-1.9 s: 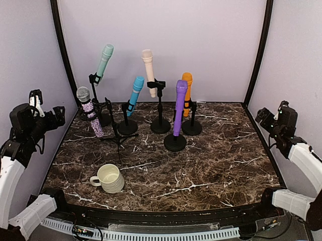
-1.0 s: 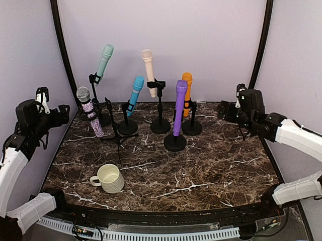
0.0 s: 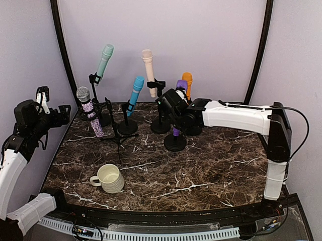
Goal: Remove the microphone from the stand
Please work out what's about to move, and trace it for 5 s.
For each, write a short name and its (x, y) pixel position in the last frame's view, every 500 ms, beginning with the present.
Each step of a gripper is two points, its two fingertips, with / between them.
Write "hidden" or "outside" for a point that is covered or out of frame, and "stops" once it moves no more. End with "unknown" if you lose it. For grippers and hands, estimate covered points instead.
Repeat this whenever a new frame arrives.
purple microphone: (180, 107) (180, 107) (182, 109) (190, 107) (188, 111) (181, 119) (176, 126) (172, 133) stops
black round-base microphone stand: (176, 134) (176, 134) (176, 135) (181, 135) (180, 142) (175, 151) (173, 157) (171, 163) stops
robot's left gripper: (53, 109)/(70, 107) (52, 109)/(70, 106) (48, 102)/(65, 100) (57, 63)/(72, 63) (119, 65)/(127, 71) (146, 94)/(146, 105) (150, 105)/(147, 118) (147, 105)/(145, 119) (137, 100)/(140, 115) (135, 102)/(140, 116) (132, 100)/(139, 112)
robot's right gripper: (168, 112)/(188, 113) (172, 112)/(186, 114) (174, 113)/(183, 114) (185, 114)/(193, 114) (183, 118)/(191, 116) (175, 130)/(181, 125) (166, 144)/(172, 137) (168, 134)/(183, 122) (177, 121)/(195, 116) (160, 123)/(182, 120) (151, 126)/(175, 122)

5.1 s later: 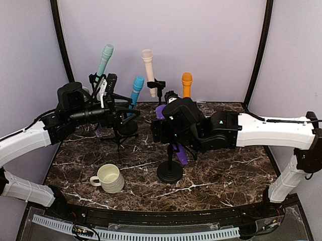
purple microphone: (172, 134) (172, 134) (173, 133) (183, 128) stops
black round-base microphone stand: (171, 163) (171, 163) (171, 163) (174, 159) (172, 159) (169, 159) (169, 160) (169, 160) (168, 161) (171, 160) (177, 158)
robot's left gripper: (132, 101)/(139, 113) (133, 105)/(141, 115) (137, 108)/(142, 119) (157, 127)/(161, 143) (166, 148)/(172, 159) (172, 143)/(176, 150) (174, 143)/(176, 147) (174, 142)/(177, 146) (172, 142)/(175, 146) (172, 142)/(174, 146) (175, 142)/(178, 145)
robot's right gripper: (152, 126)/(175, 122) (155, 119)/(175, 115) (156, 119)/(168, 115) (168, 116)/(177, 111) (166, 117)/(173, 111) (165, 117)/(172, 112) (165, 116)/(173, 111) (168, 114)/(175, 109) (173, 111)/(182, 109) (171, 112)/(180, 109) (165, 117)/(174, 111)

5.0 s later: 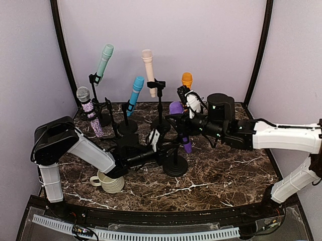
robot's left gripper: (175, 142)/(178, 145) (175, 147)/(179, 154) (175, 149)/(178, 153) (176, 148)/(178, 152) (176, 147)/(178, 152) (176, 147)/(179, 151) (177, 146)/(179, 151) (177, 146)/(179, 150) (177, 147)/(179, 151) stops
robot's right gripper: (165, 117)/(174, 111) (160, 121)/(168, 114) (161, 121)/(169, 114) (165, 117)/(174, 112) (169, 114)/(179, 110) (172, 112)/(182, 110) (174, 110)/(184, 109) (175, 110)/(185, 108) (169, 114)/(178, 109) (170, 116)/(177, 110) (172, 114)/(179, 110)

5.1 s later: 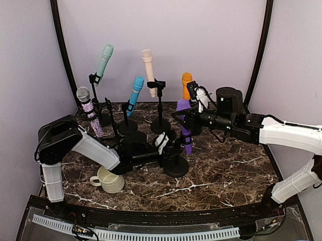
purple microphone: (186, 126) (188, 124) (190, 123) (190, 123) (190, 124) (191, 124) (192, 123) (192, 122) (192, 122) (193, 119) (194, 116)
robot's right gripper: (173, 113)/(181, 109) (178, 108)/(187, 106) (178, 107)/(187, 105) (178, 111)/(184, 107) (178, 112)/(184, 107) (181, 109)/(188, 106) (182, 108)/(190, 106) (181, 108)/(188, 105) (180, 111)/(186, 106) (181, 104)/(188, 101) (185, 99)/(193, 97)

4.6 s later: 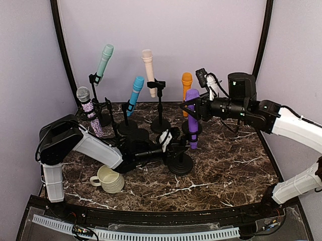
purple microphone: (193, 118) (194, 115) (195, 113) (199, 95) (207, 79) (222, 87) (238, 109) (243, 114) (243, 116) (238, 136) (231, 157)
black round-base microphone stand: (182, 156) (181, 155) (181, 154) (180, 155) (179, 156) (183, 154) (199, 148) (212, 144) stops
robot's left gripper: (184, 144)/(186, 148) (184, 143)/(186, 148) (184, 142)/(187, 147) (184, 142)/(187, 146) (183, 146)/(185, 150) (183, 145)/(185, 150) (202, 137)/(205, 140) (217, 133)/(219, 137) (206, 129)/(215, 142) (180, 123)/(190, 137) (149, 114)/(158, 123)
robot's right gripper: (181, 104)/(189, 100) (185, 99)/(194, 97) (186, 96)/(195, 95) (187, 92)/(196, 91) (203, 49)/(212, 51) (218, 70)/(228, 72) (233, 93)/(242, 96) (240, 94)/(249, 97) (239, 96)/(248, 99) (236, 106)/(244, 110) (227, 140)/(234, 144)

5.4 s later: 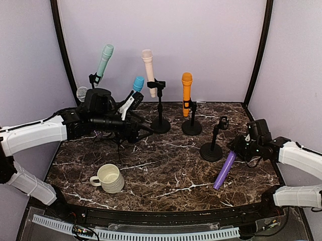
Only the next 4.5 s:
robot's left gripper: (144, 121)/(153, 132) (143, 124)/(152, 136) (142, 122)/(150, 133) (141, 121)/(150, 133) (143, 119)/(151, 131) (141, 117)/(147, 127) (137, 118)/(144, 129) (138, 119)/(145, 130) (140, 121)/(146, 132) (140, 121)/(147, 132)
robot's right gripper: (228, 145)/(234, 151) (225, 151)/(231, 157) (223, 150)/(232, 159) (228, 147)/(239, 159) (241, 119)/(252, 131) (204, 98)/(219, 100) (195, 105)/(204, 105) (191, 105)/(198, 105) (189, 107)/(195, 106) (189, 108)/(195, 107)

